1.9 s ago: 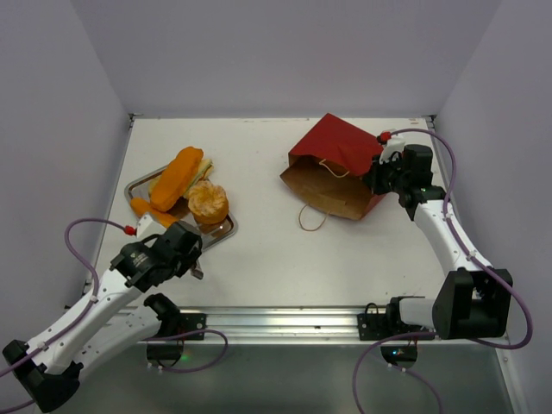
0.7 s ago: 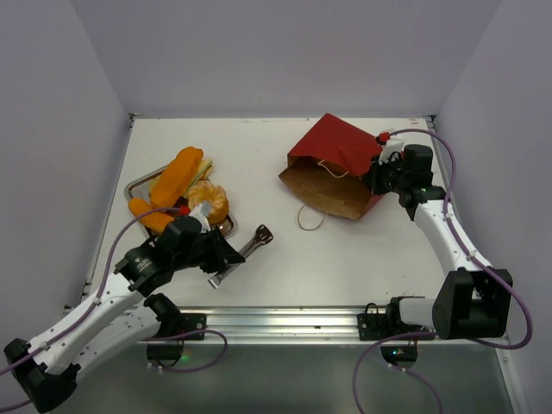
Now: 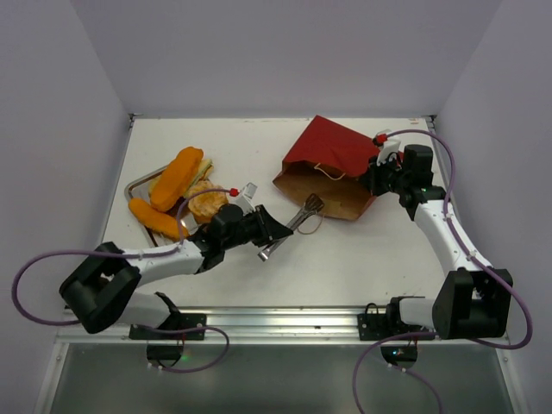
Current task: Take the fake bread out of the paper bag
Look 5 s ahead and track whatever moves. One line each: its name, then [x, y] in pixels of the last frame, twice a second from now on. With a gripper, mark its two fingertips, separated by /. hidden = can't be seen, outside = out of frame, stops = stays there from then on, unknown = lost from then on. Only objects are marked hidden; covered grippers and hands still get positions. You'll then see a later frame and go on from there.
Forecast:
metal tongs: [292, 227] [301, 210] [309, 201] [313, 197] [315, 195] [315, 194] [314, 193] [315, 190] stops
robot's left gripper: [289, 232]/[291, 231] [301, 217]/[306, 214] [306, 208]/[311, 203] [310, 205]/[315, 199] [310, 206]/[315, 199] [309, 205]/[314, 199] [310, 201]/[315, 195] [309, 201]/[314, 194] [311, 198]/[316, 191] [315, 194]/[315, 193] [309, 200]/[309, 199]

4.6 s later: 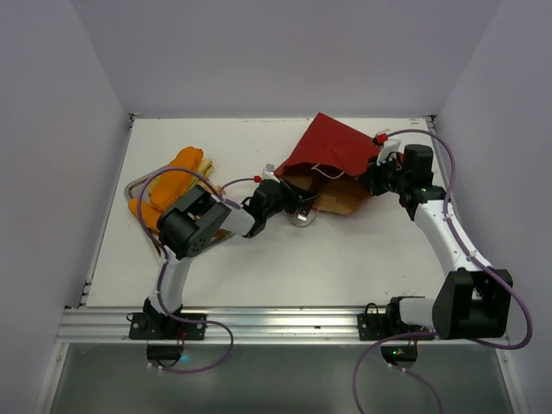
robot's left gripper: [315, 194]/[315, 194] [308, 200]/[309, 198] [307, 200]/[310, 195] [306, 198]/[310, 192] [305, 200]/[309, 194] [307, 196]/[311, 190] [307, 198]/[311, 191] [306, 197]/[311, 190] [304, 202]/[309, 195] [305, 199]/[310, 192] [305, 195]/[310, 188]

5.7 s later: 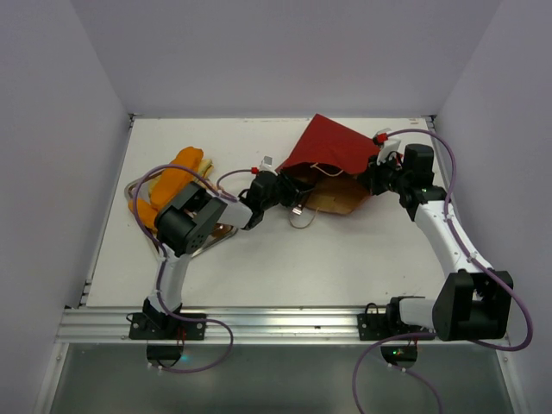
metal tongs: [315, 179] [309, 187] [301, 196] [289, 212] [270, 222] [234, 221] [197, 224] [186, 227] [191, 224] [191, 226] [190, 230]
long golden bread roll: hidden hidden hidden [325, 182] [313, 188] [267, 179] [211, 177] [195, 183] [200, 179] [200, 181] [198, 186]
robot's left gripper: [310, 190]/[312, 187] [308, 190]/[309, 189] [300, 204]/[302, 203] [289, 216]/[291, 215] [273, 234]/[274, 233] [230, 224]/[232, 223] [198, 230]/[200, 228] [187, 233]/[189, 231] [194, 227]/[196, 225] [194, 231]/[197, 229] [194, 233]/[197, 231]

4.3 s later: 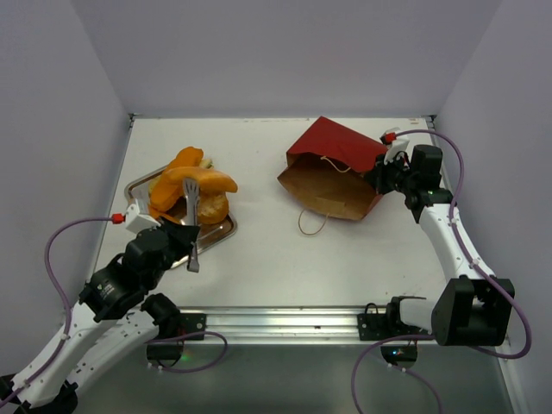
metal tongs: [191, 224] [190, 228] [189, 232] [190, 233] [188, 234] [189, 237] [188, 239] [187, 239] [185, 243] [186, 245] [224, 244]
long golden bread roll: [201, 179] [199, 184] [197, 189] [197, 190] stops
robot's left gripper: [195, 229]/[197, 227] [194, 231]/[196, 229] [192, 237]/[194, 235] [190, 240]/[195, 235] [188, 241]/[194, 235] [188, 244]/[195, 238] [186, 248]/[194, 240] [185, 248]/[193, 240] [183, 253]/[191, 244] [186, 249]/[190, 246] [244, 254]/[248, 254]

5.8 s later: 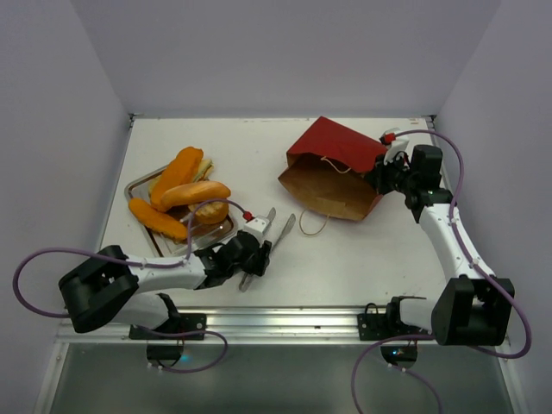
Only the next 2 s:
red paper bag: [333, 170] [336, 168] [348, 143] [356, 143] [364, 149]
robot's left gripper: [254, 253]/[268, 260] [252, 234]/[278, 246] [226, 223]/[253, 233] [220, 228]/[247, 238] [217, 229]/[245, 240]
robot's right gripper: [365, 176]/[366, 176] [370, 171]/[371, 171] [391, 131]/[392, 131] [385, 156]/[395, 159] [404, 137]/[439, 144]

